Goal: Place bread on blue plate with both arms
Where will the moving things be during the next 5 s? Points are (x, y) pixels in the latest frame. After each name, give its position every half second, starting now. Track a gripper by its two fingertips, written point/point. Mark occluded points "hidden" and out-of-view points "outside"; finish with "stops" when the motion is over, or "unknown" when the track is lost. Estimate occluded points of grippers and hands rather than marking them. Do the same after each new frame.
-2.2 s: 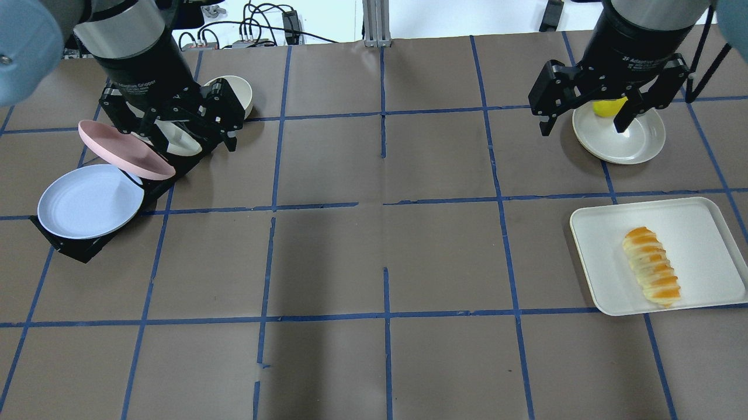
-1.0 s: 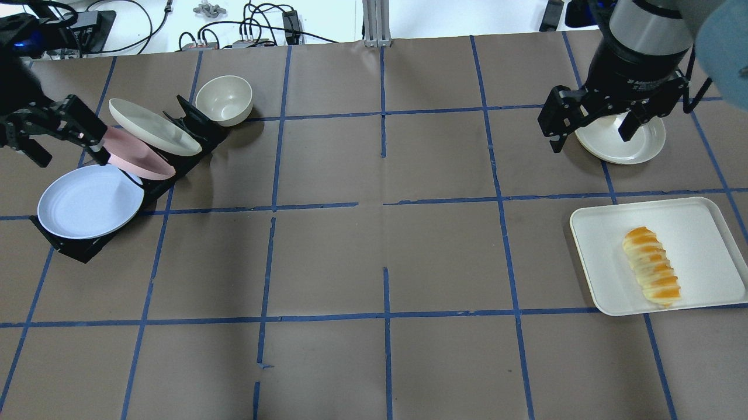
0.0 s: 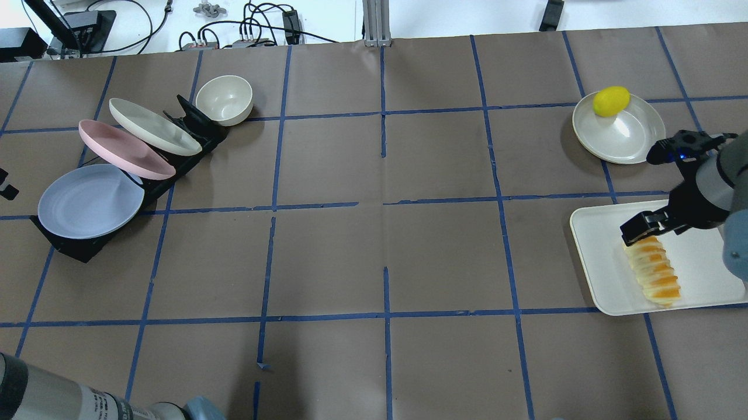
blue plate: (90, 201) (90, 201) (90, 201) (90, 202) (82, 204) (68, 207) (99, 221) (181, 216) (268, 204) (309, 199) (340, 198)
golden striped bread: (652, 266) (652, 266) (652, 266) (651, 266) (653, 264) (660, 260) (692, 249) (726, 236) (726, 187) (629, 159) (541, 157)
robot's left gripper: outside/(13, 196) (13, 196)/(42, 197) (43, 194)/(68, 195) (52, 195)/(65, 196) (50, 192)/(52, 192) (27, 193)/(29, 194) (51, 209)/(53, 209) (135, 202)/(138, 202) (222, 190)/(225, 190) (265, 187)/(268, 187) (296, 187)/(299, 187)
robot's right gripper: (626, 240)/(673, 230) (633, 259)/(677, 252) (632, 264)/(673, 258) (628, 267)/(666, 262) (638, 267)/(655, 264) (653, 259)/(658, 258) (681, 250)/(687, 249) (715, 234)/(722, 233) (720, 183)/(729, 183) (619, 157)/(628, 157) (530, 155)/(537, 154)

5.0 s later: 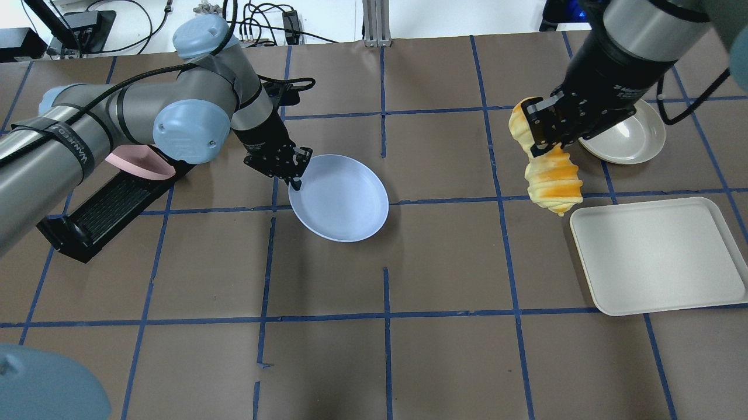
blue plate: (339, 198) (347, 200) (358, 205) (361, 212) stops
golden striped bread: (546, 157) (489, 147) (457, 147) (442, 150) (401, 170) (373, 193) (368, 207) stops
robot's left gripper: (295, 186)/(298, 186) (304, 190)/(307, 190) (313, 193)/(318, 192) (290, 180)/(319, 177) (212, 168)/(256, 164) (150, 162)/(205, 163) (144, 161)/(200, 163) (154, 162)/(210, 161) (159, 164)/(216, 159) stops
robot's right gripper: (535, 156)/(542, 155) (481, 145)/(488, 144) (450, 145)/(456, 144) (446, 145)/(452, 144) (390, 165)/(396, 164) (366, 192)/(371, 191) (363, 204)/(367, 203) (357, 210)/(365, 208) (334, 212)/(372, 204) (329, 194)/(371, 187) (349, 135)/(395, 132)

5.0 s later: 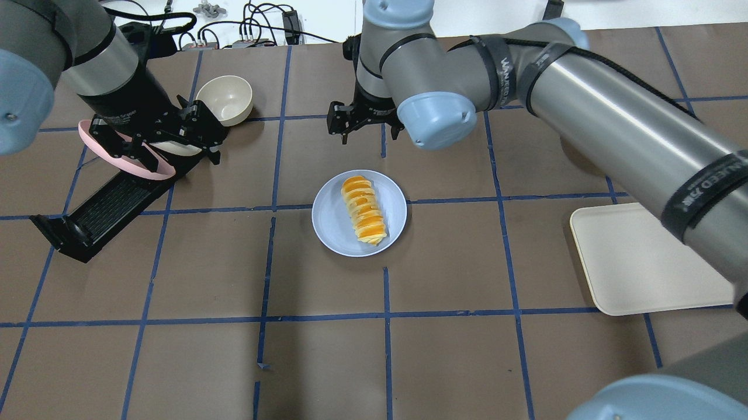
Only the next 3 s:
robot's right gripper: (345, 142)/(391, 138) (409, 82)/(459, 84) (486, 53)/(547, 53) (479, 54)/(542, 50) (483, 86)/(544, 77) (495, 150)/(557, 141) (498, 170)/(560, 160)

